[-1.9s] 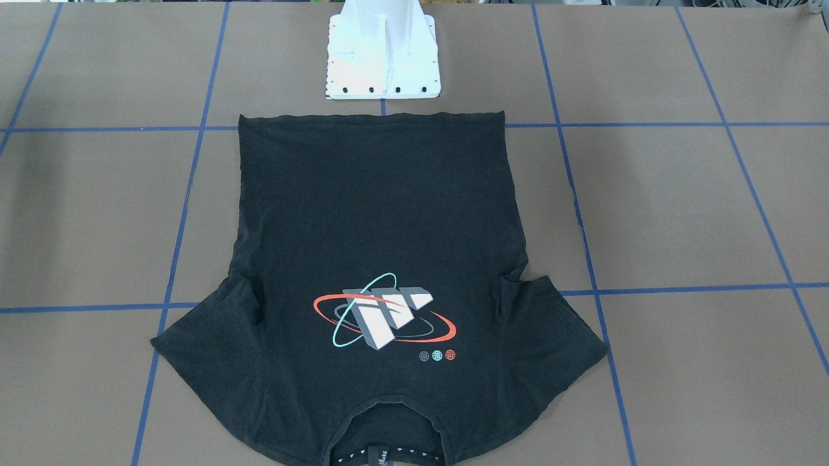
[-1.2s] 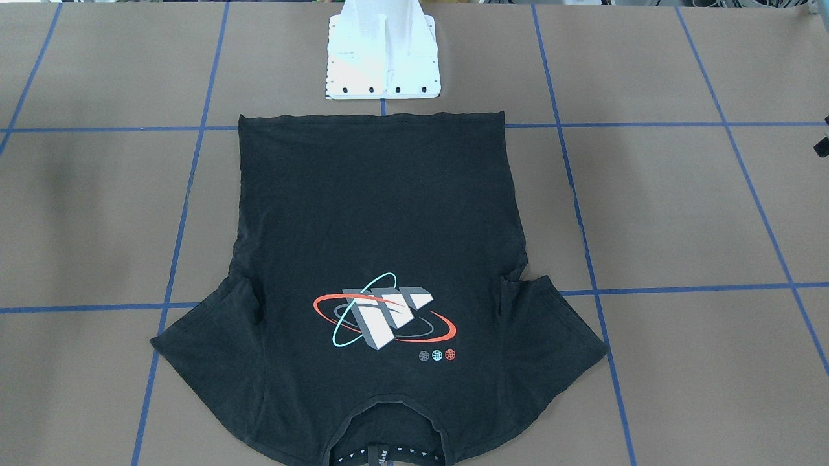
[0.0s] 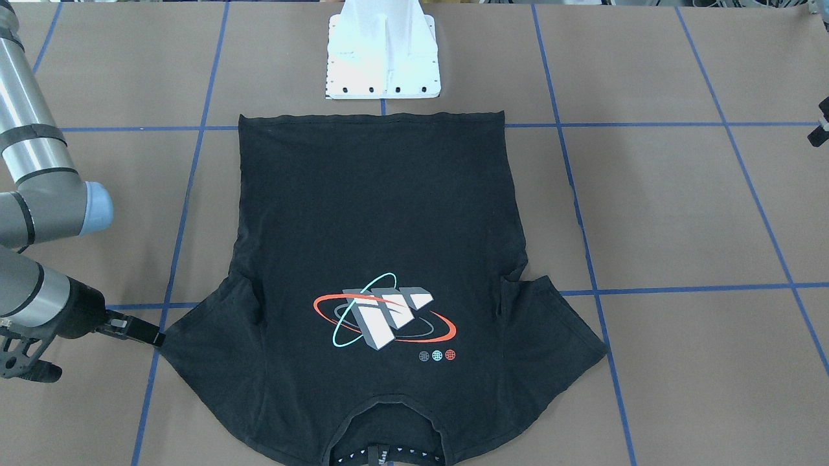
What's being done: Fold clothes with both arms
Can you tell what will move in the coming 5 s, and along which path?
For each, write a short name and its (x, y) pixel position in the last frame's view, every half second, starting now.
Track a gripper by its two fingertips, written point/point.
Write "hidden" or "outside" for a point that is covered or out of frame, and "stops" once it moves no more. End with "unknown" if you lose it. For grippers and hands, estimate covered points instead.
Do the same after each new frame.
robot's left gripper: outside/(811, 144) outside/(811, 144) outside/(811, 144) outside/(810, 144) outside/(810, 145) outside/(810, 144) outside/(785, 167) (772, 293)/(721, 272) (678, 363)/(632, 339) (637, 371)/(603, 351) (619, 365)/(592, 348)
robot's right gripper: (166, 342)/(128, 334) (177, 340)/(144, 334) (170, 341)/(161, 339) (167, 342)/(166, 342) (246, 324)/(245, 324) (297, 332)/(296, 332) (319, 328)/(298, 324) (293, 289)/(250, 285) (263, 249)/(221, 248) stops

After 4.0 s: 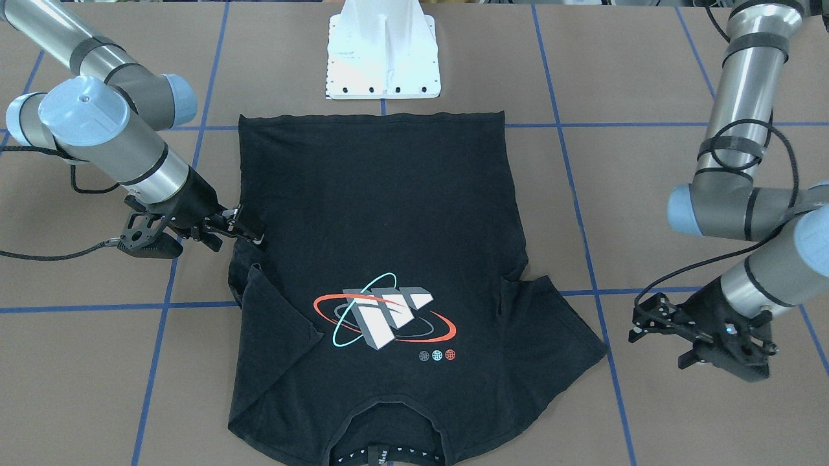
robot's left gripper: (679, 362)/(633, 338) (637, 372)/(604, 351) (619, 365)/(592, 348) (613, 361)/(591, 347) (609, 357)/(594, 347) (595, 350)/(595, 350) (563, 340)/(563, 340) (509, 339)/(508, 339) (479, 352)/(478, 352) (466, 346)/(455, 344) (478, 315)/(444, 308)
robot's right gripper: (264, 249)/(222, 248) (258, 246)/(217, 245) (258, 247)/(216, 245) (258, 246)/(217, 245) (258, 246)/(217, 245) (259, 246)/(217, 245) (259, 246)/(217, 245) (258, 247)/(216, 245) (257, 248)/(215, 247) (257, 249)/(216, 247) (282, 236)/(245, 228)

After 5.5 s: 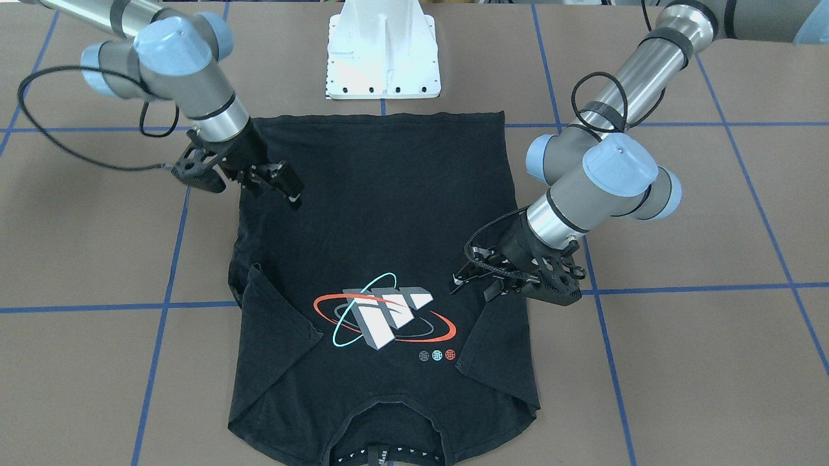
robot's left gripper: (498, 283)/(467, 275) (521, 259)/(490, 249) (520, 252)/(489, 243) (519, 251)/(488, 242) (519, 251)/(488, 242) (519, 249)/(489, 240) (521, 191)/(494, 184) (532, 128)/(503, 124) (517, 113)/(488, 115) (509, 112)/(484, 114) (504, 114)/(486, 116)
robot's right gripper: (301, 151)/(266, 139) (277, 133)/(245, 120) (266, 128)/(235, 116) (257, 128)/(227, 115) (252, 129)/(231, 119) (245, 121)/(244, 121) (242, 109)/(241, 109) stops

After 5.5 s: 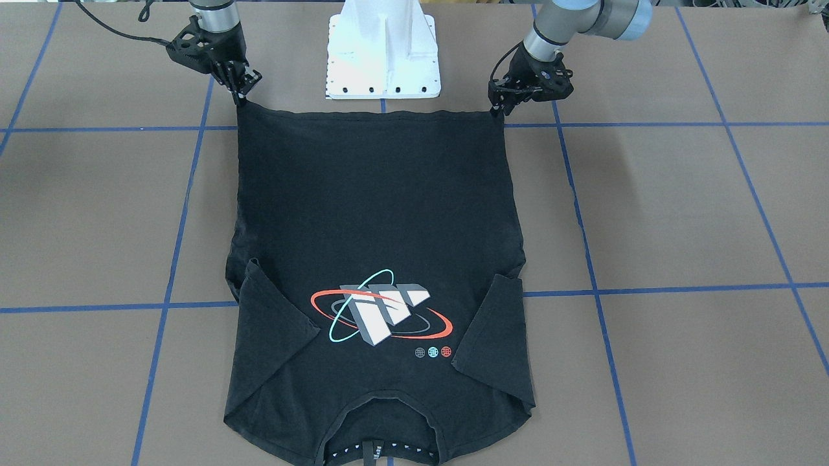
black T-shirt: (378, 289) (377, 276) (376, 264) (376, 266) (376, 281) (377, 297) (378, 305) (379, 313) (380, 319) stops
robot's left gripper: (502, 115)/(489, 117) (496, 115)/(496, 115) (488, 85)/(488, 85) (490, 54)/(490, 54) (505, 91)/(505, 91) (532, 179)/(532, 179) (552, 249)/(552, 249) (555, 298)/(555, 298) (552, 330)/(552, 330) (562, 343)/(553, 348) (570, 341)/(545, 352)
robot's right gripper: (242, 106)/(241, 105) (243, 104)/(242, 104) (242, 89)/(241, 89) (232, 63)/(231, 62) (223, 90)/(223, 90) (215, 166)/(214, 165) (190, 230)/(189, 229) (185, 282)/(184, 281) (196, 313)/(196, 312) (206, 332)/(204, 330) (226, 333)/(205, 315)

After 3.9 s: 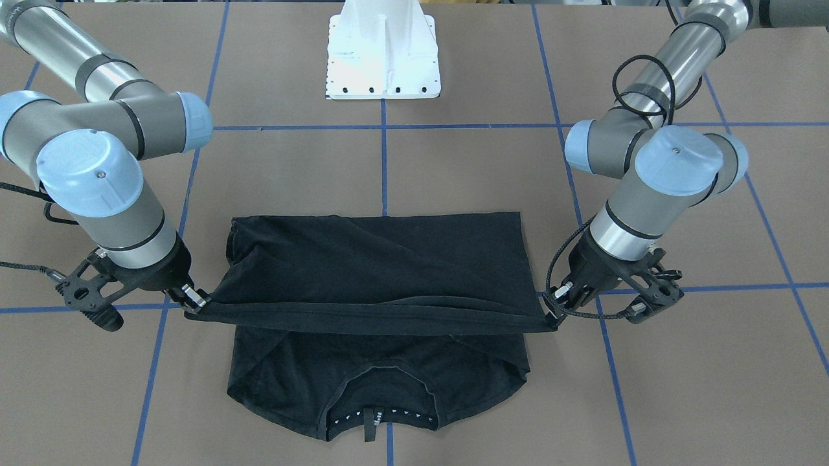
black T-shirt: (380, 318) (380, 319) (381, 320) (381, 320) (381, 320) (381, 320) (381, 320) (381, 320) (371, 310) (350, 265) (347, 250)
robot's left gripper: (551, 322)/(551, 322) (558, 342)/(556, 343) (570, 341)/(546, 352) (569, 341)/(544, 351) (575, 344)/(550, 355) (578, 345)/(552, 356) (580, 345)/(555, 356) (582, 345)/(557, 355) (582, 344)/(557, 355) (580, 342)/(554, 352) (573, 313)/(547, 320)
robot's right gripper: (193, 307)/(192, 306) (204, 327)/(203, 326) (217, 339)/(202, 327) (239, 277)/(217, 257) (248, 234)/(226, 218) (252, 231)/(231, 216) (250, 232)/(239, 224) (246, 223)/(246, 223) (231, 191)/(231, 191) (246, 126)/(246, 126) (279, 72)/(269, 65)

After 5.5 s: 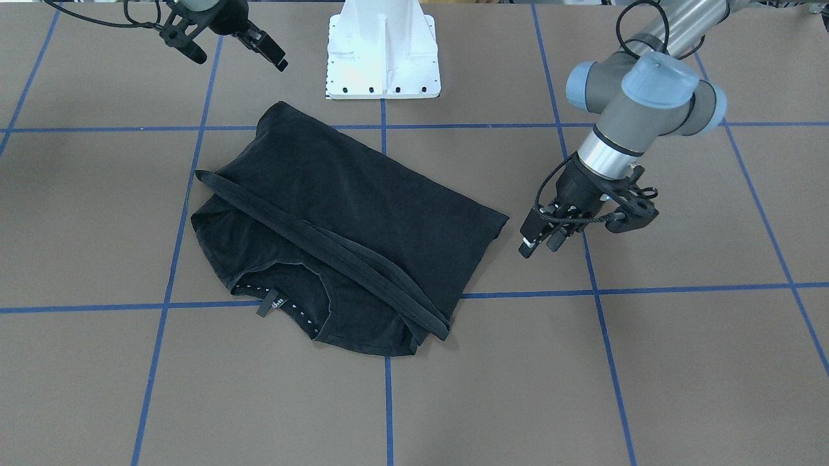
black T-shirt: (345, 237) (345, 237) (345, 237) (350, 240) (357, 244) (362, 257) (365, 288) (368, 315) (374, 319) stops
robot's left gripper: (549, 254)/(524, 260) (523, 213)/(498, 218) (508, 213)/(483, 219) (504, 221)/(485, 225) (503, 232)/(502, 232) (509, 302)/(508, 302) (478, 398)/(477, 399) (478, 440)/(477, 440) (505, 459)/(483, 462) (552, 402)/(502, 404) (579, 364)/(532, 364)
robot's right gripper: (284, 68)/(255, 48) (280, 92)/(252, 73) (277, 101)/(249, 82) (275, 103)/(247, 83) (275, 102)/(247, 83) (271, 106)/(244, 86) (263, 116)/(237, 97) (270, 123)/(243, 105) (291, 134)/(261, 118) (326, 140)/(286, 136) (348, 162)/(314, 171)

